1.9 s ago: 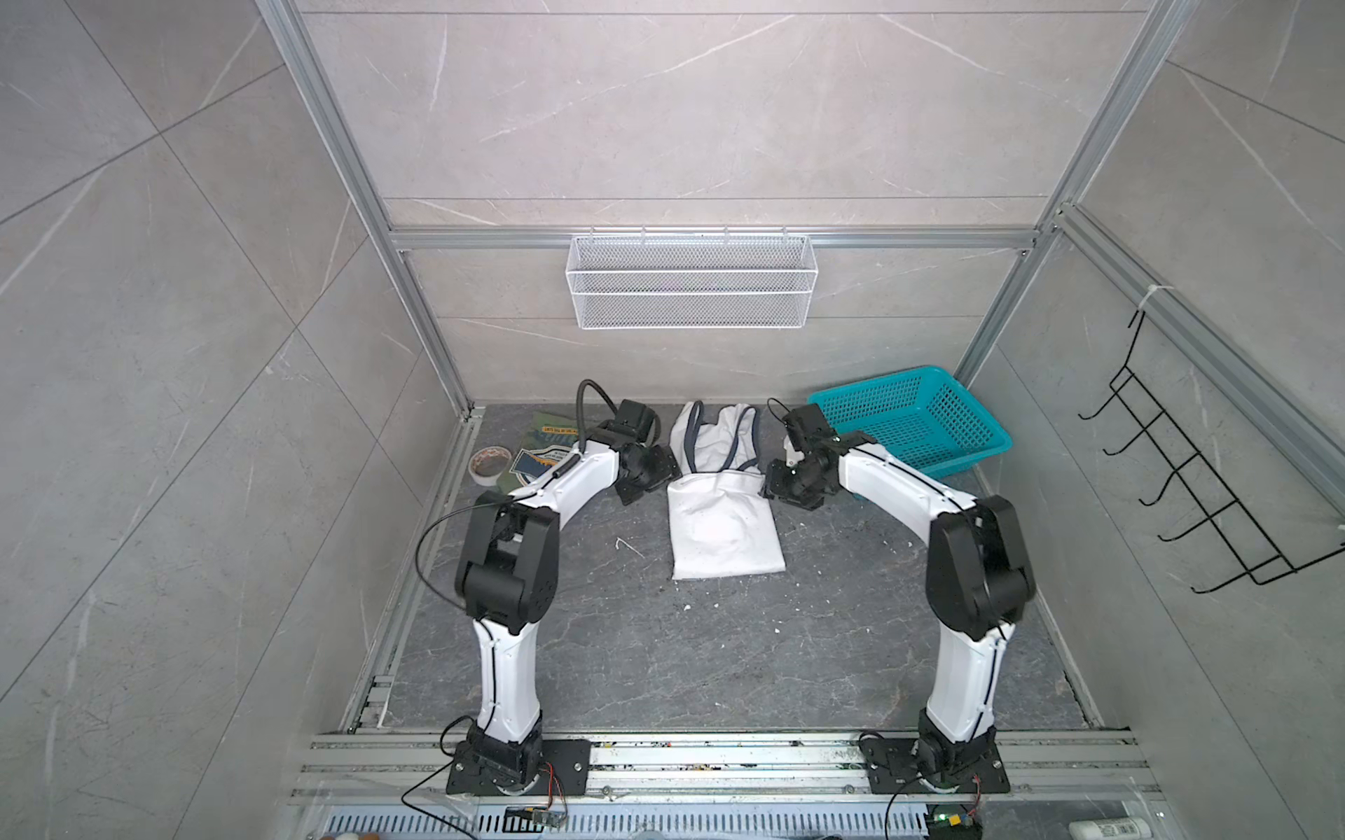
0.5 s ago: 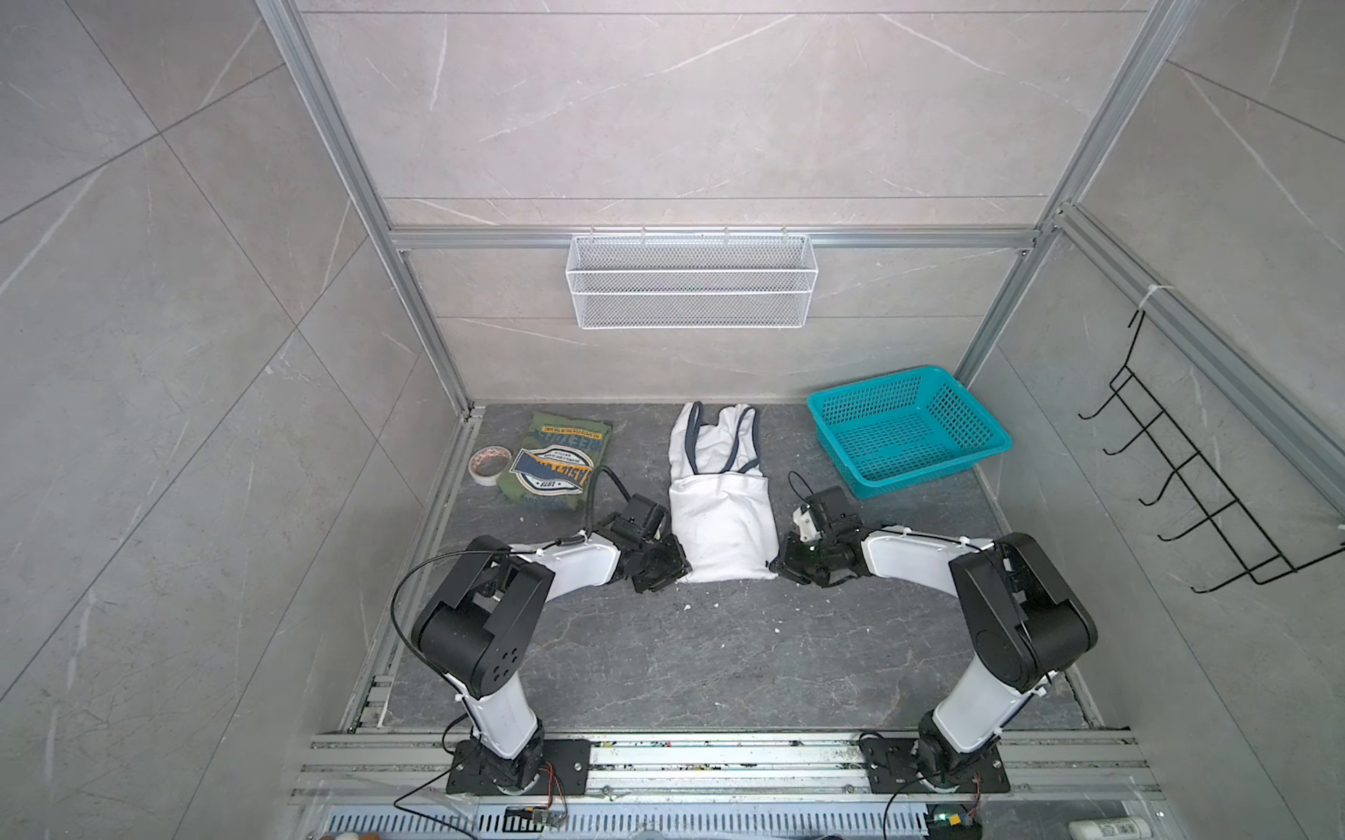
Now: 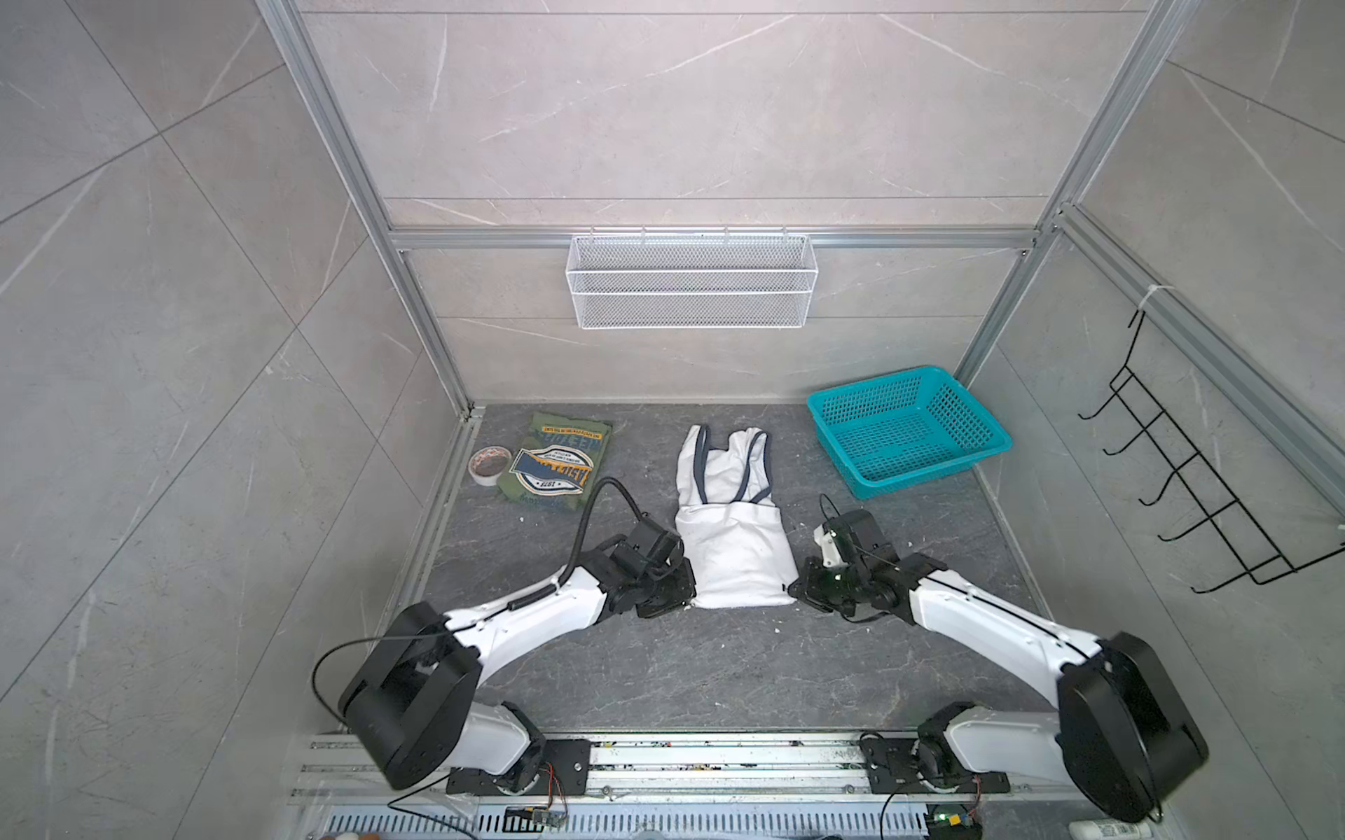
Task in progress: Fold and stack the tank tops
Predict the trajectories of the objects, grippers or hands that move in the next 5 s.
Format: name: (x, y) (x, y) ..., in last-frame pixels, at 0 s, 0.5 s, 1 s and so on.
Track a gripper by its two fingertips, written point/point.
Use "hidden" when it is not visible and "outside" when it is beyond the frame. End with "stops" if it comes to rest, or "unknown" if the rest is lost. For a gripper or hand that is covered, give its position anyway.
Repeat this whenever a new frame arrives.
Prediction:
robot's left gripper: (692, 589)/(693, 588) (702, 558)/(704, 557) (702, 477)/(705, 475) (695, 456)/(707, 443) (668, 465)/(697, 448) (691, 474)/(711, 467) (704, 461)/(713, 458) (671, 466)/(701, 455) (695, 456)/(721, 447) (714, 459)/(726, 456) (708, 467)/(709, 466)
robot's right gripper: (790, 592)/(791, 592) (807, 562)/(808, 563) (786, 491)/(787, 491) (775, 460)/(794, 472) (776, 492)/(806, 506) (770, 497)/(799, 510) (776, 514)/(792, 522) (778, 517)/(800, 527) (781, 481)/(805, 491) (785, 492)/(793, 494) (779, 491)/(779, 491)

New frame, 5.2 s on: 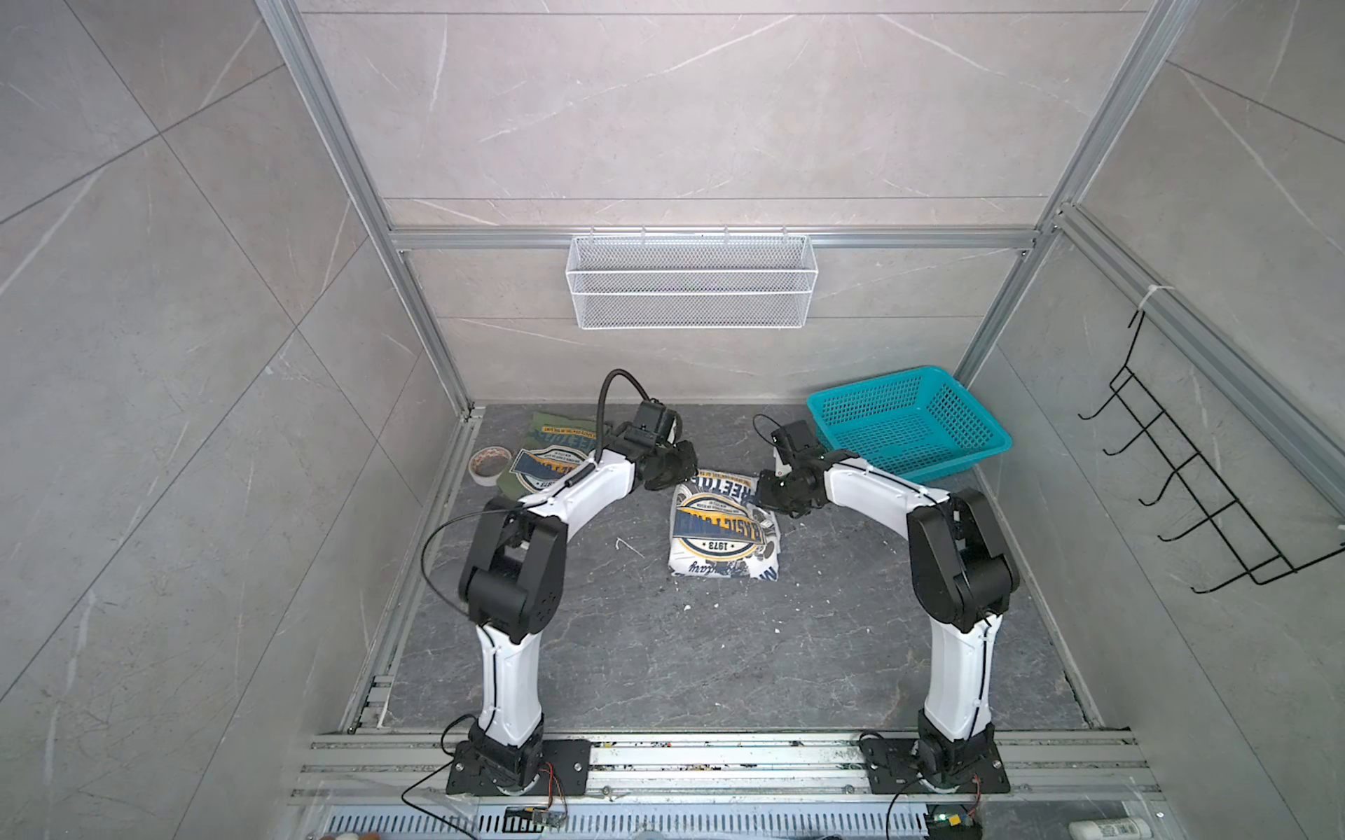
white printed tank top: (723, 525) (714, 516) (716, 513) (717, 512) (715, 508) (705, 503) (678, 490) (618, 465) (559, 441) stops
robot's left gripper: (693, 466)/(694, 466) (687, 456)/(688, 455) (708, 449)/(712, 448) (670, 472)/(706, 460) (670, 501)/(704, 489) (687, 496)/(701, 491) (658, 479)/(661, 478) (595, 421)/(598, 420) (539, 417)/(543, 416) (533, 430)/(536, 429) (497, 422)/(531, 406)
robot's right gripper: (764, 501)/(764, 501) (762, 487)/(763, 487) (772, 487)/(773, 487) (763, 509)/(793, 521) (746, 517)/(771, 535) (730, 511)/(740, 521) (697, 502)/(699, 503) (620, 456)/(622, 458) (576, 453)/(577, 454) (581, 455)/(590, 461) (594, 450)/(615, 460)

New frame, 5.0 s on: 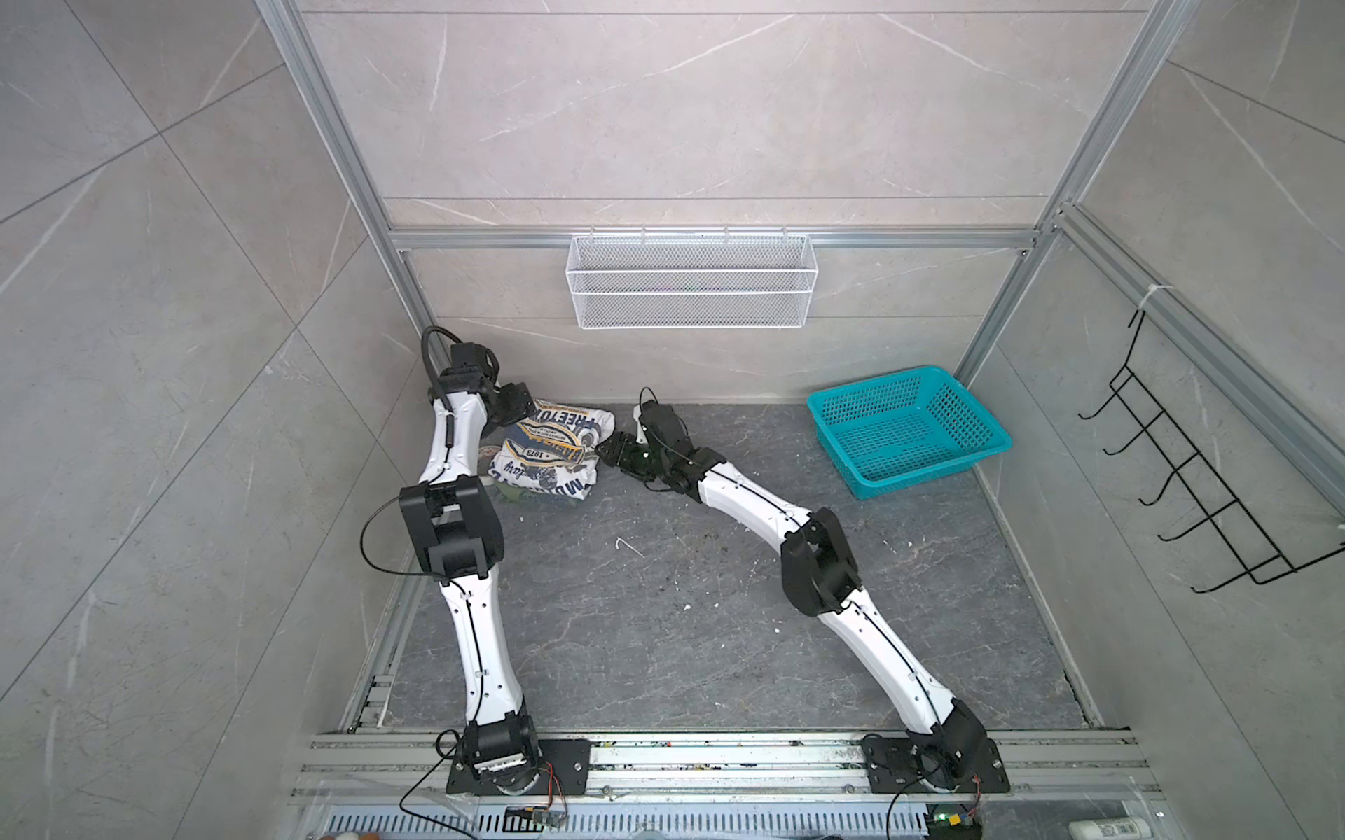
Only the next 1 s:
robot's left gripper: (497, 422)/(531, 406) (467, 498)/(512, 468) (486, 575)/(536, 555)
robot's right gripper: (594, 450)/(615, 460) (721, 491)/(752, 489) (863, 520)/(915, 526)

